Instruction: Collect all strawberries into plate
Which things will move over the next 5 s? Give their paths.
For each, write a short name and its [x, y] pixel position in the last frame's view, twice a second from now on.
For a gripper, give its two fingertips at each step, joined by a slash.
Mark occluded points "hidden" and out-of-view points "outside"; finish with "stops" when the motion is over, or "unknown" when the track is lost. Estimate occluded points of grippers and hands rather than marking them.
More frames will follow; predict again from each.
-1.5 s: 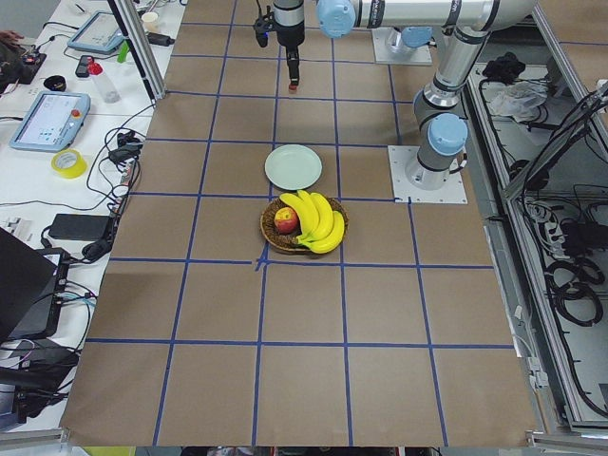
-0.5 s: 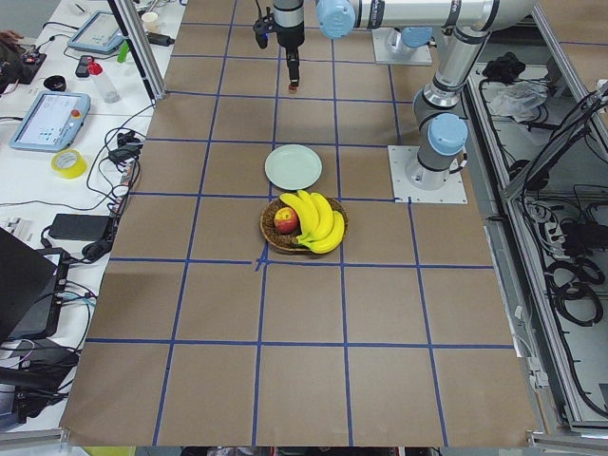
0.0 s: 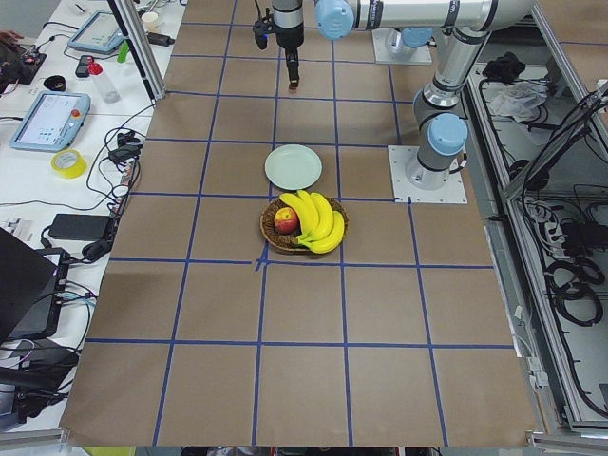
red strawberry: [293, 88] [293, 88] [293, 88] [293, 88] [293, 88] [293, 88] [292, 87] [291, 84] [289, 88] [286, 106] [292, 111]
robot's right gripper: outside outside outside [265, 42]/[265, 30] [274, 76]/[273, 64] [287, 93]/[283, 81] [290, 94]/[288, 85] [290, 90]/[288, 86] [278, 88]/[278, 84] [281, 111]/[281, 107] [288, 118]/[288, 114]

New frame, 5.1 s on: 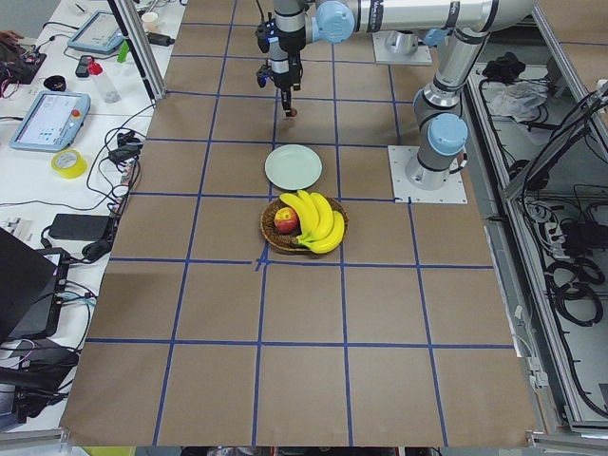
robot's right gripper: [289, 119]/[289, 114] [290, 115]/[289, 104] [285, 84]/[285, 75] [291, 81]/[292, 72] [294, 85]/[295, 78] [290, 83]/[291, 79] [290, 97]/[291, 93] [292, 111]/[294, 107] [285, 100]/[288, 88] [273, 64]/[275, 52] [273, 47]/[274, 34]

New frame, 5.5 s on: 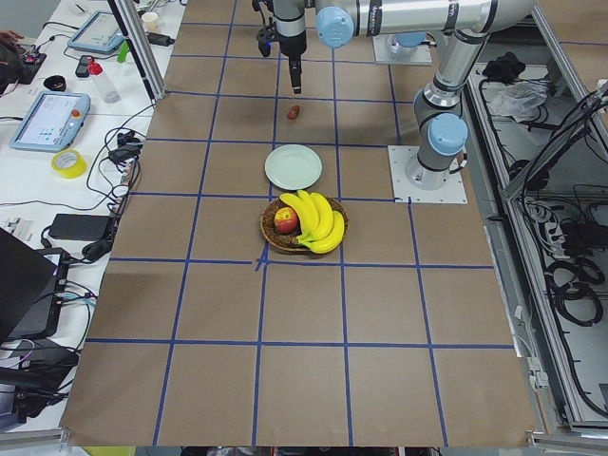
red strawberry: hidden hidden hidden hidden hidden [273, 90] [275, 96] [279, 107] [282, 115] [282, 118] [282, 120]
robot's right gripper: [280, 43]/[279, 31] [288, 47]/[287, 36] [292, 48]/[291, 40] [290, 43]/[290, 39] [281, 51]/[281, 47] [276, 83]/[276, 79] [273, 103]/[274, 99] [278, 114]/[280, 111] [282, 120]/[284, 117] [280, 109]/[282, 100] [274, 72]/[276, 60]

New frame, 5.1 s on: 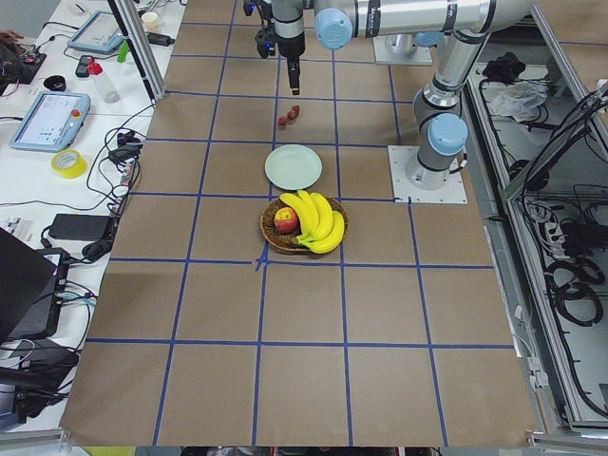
red strawberry: [282, 121] [282, 121] [282, 121] [282, 121] [282, 121] [282, 121] [282, 121] [282, 119] [275, 118] [273, 132] [281, 157]
robot's left gripper: [297, 95]/[296, 76] [287, 102]/[286, 83] [278, 117]/[273, 99] [276, 121]/[268, 103] [276, 125]/[268, 108] [279, 130]/[271, 114] [282, 130]/[274, 115] [285, 127]/[280, 119] [280, 120]/[276, 114] [272, 134]/[269, 129] [284, 165]/[282, 158]
robot's right gripper: [273, 65]/[275, 52] [272, 21]/[277, 8] [274, 6]/outside [274, 4]/outside [272, 1]/outside outside outside outside outside outside outside

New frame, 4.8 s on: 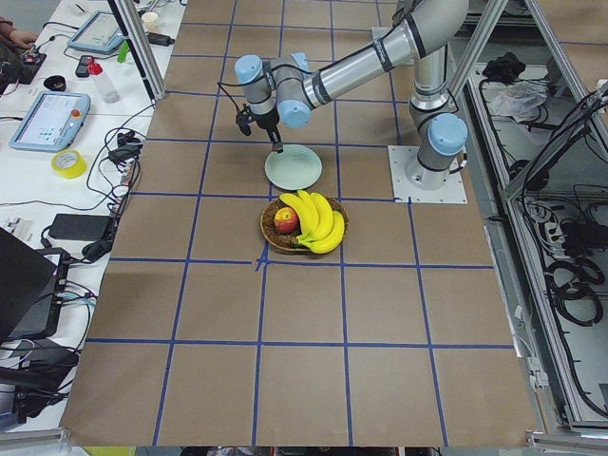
red strawberry: hidden hidden hidden hidden [292, 115] [292, 115] [292, 115] [291, 115] [290, 115] [289, 116] [282, 126]
red strawberry: [276, 148] [287, 169] [289, 172] [283, 170] [278, 168] stops
robot's left gripper: [280, 152]/[277, 147] [290, 174]/[288, 168] [292, 177]/[287, 162] [277, 149]/[273, 129] [275, 121]/[272, 102] [283, 120]/[281, 101] [288, 125]/[285, 110] [289, 124]/[288, 116] [291, 125]/[289, 115] [291, 123]/[290, 117] [277, 121]/[275, 115]

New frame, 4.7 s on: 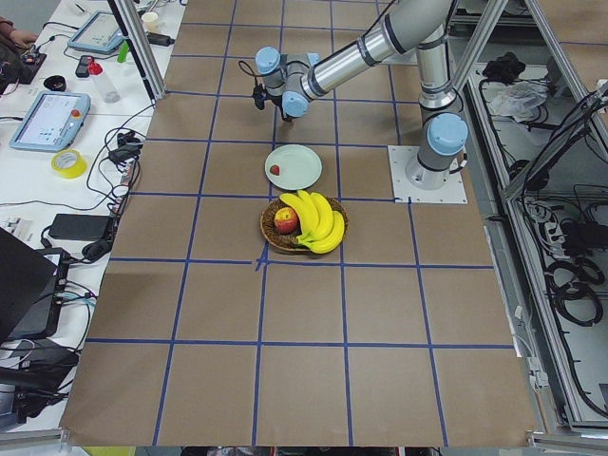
red strawberry: [289, 116] [278, 132] [277, 146] [291, 158] [306, 169] [312, 174] stops
robot's left gripper: [289, 122]/[288, 116] [270, 125]/[269, 119] [278, 157]/[278, 150] [291, 168]/[291, 161] [285, 165]/[283, 145] [278, 129]/[275, 111] [283, 114]/[281, 95] [288, 115]/[288, 97] [292, 118]/[293, 101] [293, 114]/[293, 107] [284, 109]/[284, 103]

